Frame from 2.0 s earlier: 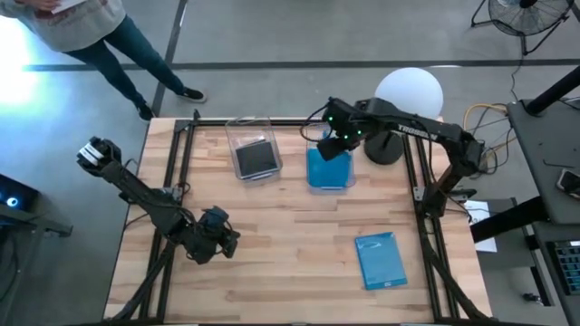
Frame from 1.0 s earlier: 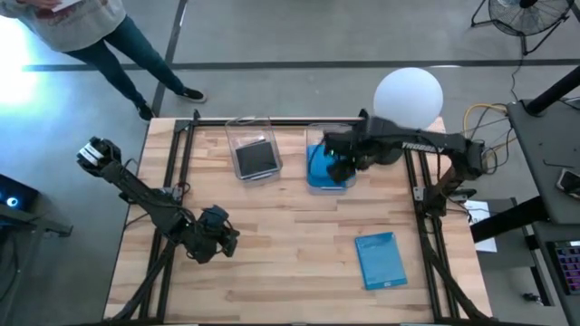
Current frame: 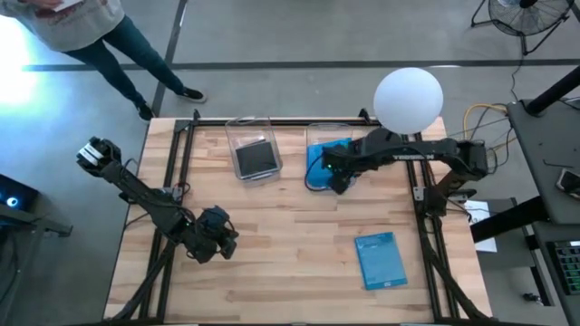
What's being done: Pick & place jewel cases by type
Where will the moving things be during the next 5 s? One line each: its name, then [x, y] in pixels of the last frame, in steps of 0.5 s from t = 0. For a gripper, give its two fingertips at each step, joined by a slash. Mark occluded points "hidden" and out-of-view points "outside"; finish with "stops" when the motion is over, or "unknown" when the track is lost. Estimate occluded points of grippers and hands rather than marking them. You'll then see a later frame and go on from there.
blue jewel case: [330, 161] [331, 161] [332, 156] [332, 149] [333, 147] [333, 150] [334, 155] [334, 161] [330, 165] [324, 170] [316, 178]
blue jewel case: [328, 168] [328, 168] [330, 163] [330, 163] [330, 163] [330, 163] [330, 163] [329, 163] [324, 166] [319, 170] [312, 179]
clear plastic bin: [330, 158] [330, 158] [333, 154] [333, 154] [333, 154] [333, 154] [333, 154] [333, 154] [328, 156] [323, 159] [315, 169]
robot's right gripper: [342, 177]/[351, 167] [347, 177]/[346, 163] [340, 155]/[340, 150] [331, 145]/[334, 143] [322, 130]/[330, 126] [325, 132]/[329, 130] [326, 146]/[330, 145] [326, 144]/[330, 142] [336, 149]/[342, 145] [328, 154]/[334, 151] [317, 162]/[322, 160]

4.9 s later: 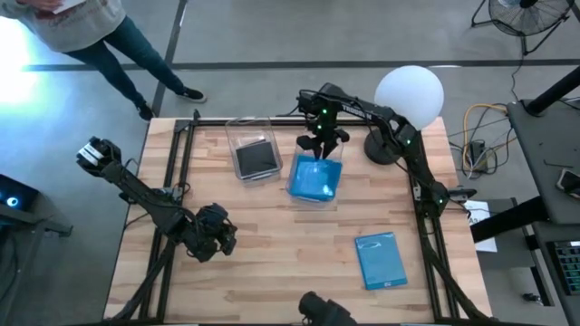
blue jewel case: [316, 177] [316, 178] [310, 187] [320, 193] [322, 196] [322, 197] [322, 197] [323, 193] [322, 181] [319, 172] [312, 163]
blue jewel case: [312, 178] [311, 179] [306, 187] [319, 196] [323, 199] [323, 199] [323, 199] [323, 197] [324, 194] [321, 188] [315, 181]
clear plastic bin: [315, 169] [315, 170] [310, 177] [318, 186] [320, 187] [320, 187] [320, 187] [320, 187] [321, 184] [319, 178] [312, 171]
robot's right gripper: [317, 162]/[323, 161] [322, 161]/[330, 157] [314, 174]/[324, 172] [317, 180]/[327, 174] [317, 176]/[322, 172] [330, 192]/[342, 186] [327, 221]/[338, 218] [334, 213]/[346, 211] [325, 187]/[335, 191] [330, 177]/[338, 182] [324, 167]/[324, 167]

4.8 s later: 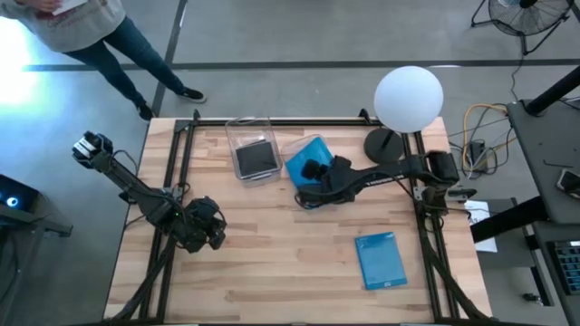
blue jewel case: [313, 163] [310, 164] [310, 164] [310, 164] [306, 155] [301, 143] [297, 138] [301, 155] [305, 173] stops
blue jewel case: [315, 182] [315, 180] [314, 179] [314, 179] [311, 173] [307, 164] [304, 158] hidden hidden hidden hidden
clear plastic bin: [313, 172] [312, 170] [312, 169] [312, 169] [309, 163] [305, 156] [302, 152] [304, 159] [306, 166] stops
robot's left gripper: [226, 224]/[226, 224] [226, 224]/[226, 224] [228, 221]/[228, 221] [228, 221]/[228, 221] [227, 224]/[227, 224] [227, 225]/[227, 225] [229, 222]/[229, 222] [231, 222]/[231, 222] [231, 221]/[231, 221] [232, 218]/[232, 218] [240, 233]/[240, 233]
robot's right gripper: [324, 166]/[328, 168] [327, 158]/[327, 158] [318, 181]/[325, 184] [322, 165]/[332, 172] [317, 155]/[324, 160] [312, 146]/[314, 147] [312, 132]/[313, 132] [313, 143]/[314, 142] [312, 146]/[321, 137] [346, 226]/[355, 216] [369, 261]/[379, 259]

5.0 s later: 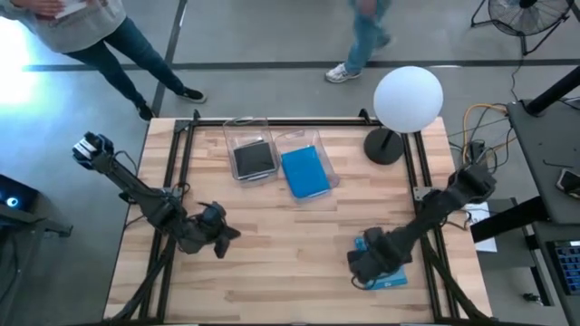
blue jewel case: [381, 261] [355, 253] [329, 246] [320, 244] [311, 235] [308, 234] [305, 194] [304, 163] [306, 164] [305, 171] [305, 171]
robot's left gripper: [240, 233]/[240, 233] [246, 243]/[246, 243] [271, 227]/[271, 227] [287, 243]/[287, 243] [288, 253]/[288, 253] [285, 252]/[285, 252] [268, 232]/[268, 232] [253, 213]/[253, 213] [240, 198]/[240, 198] [245, 203]/[245, 203] [212, 155]/[212, 155]
robot's right gripper: [369, 261]/[379, 259] [308, 251]/[314, 250] [343, 247]/[352, 249] [333, 252]/[342, 254] [310, 240]/[317, 241] [312, 245]/[314, 245] [320, 201]/[320, 201] [311, 174]/[317, 173] [316, 172]/[322, 172] [316, 194]/[323, 186] [359, 155]/[363, 150]

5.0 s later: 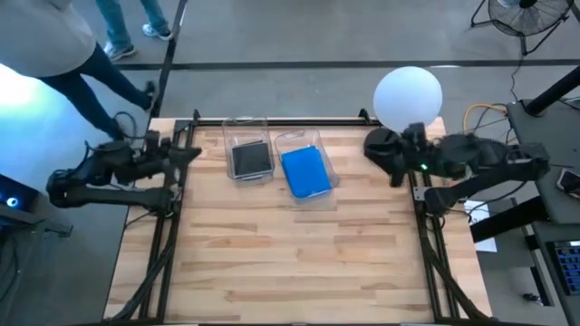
robot's left gripper: [212, 155]/[212, 155] [214, 180]/[214, 180] [216, 202]/[216, 202] [218, 202]/[218, 202] [218, 205]/[218, 205] [218, 205]/[218, 205] [222, 202]/[222, 202] [230, 194]/[230, 194] stops
robot's right gripper: [359, 155]/[363, 150] [363, 175]/[362, 168] [360, 193]/[361, 186] [370, 176]/[370, 170] [373, 165]/[374, 160] [368, 169]/[370, 164] [367, 170]/[369, 165] [367, 170]/[369, 165] [367, 170]/[369, 165] [373, 213]/[369, 202] [368, 207]/[365, 197]

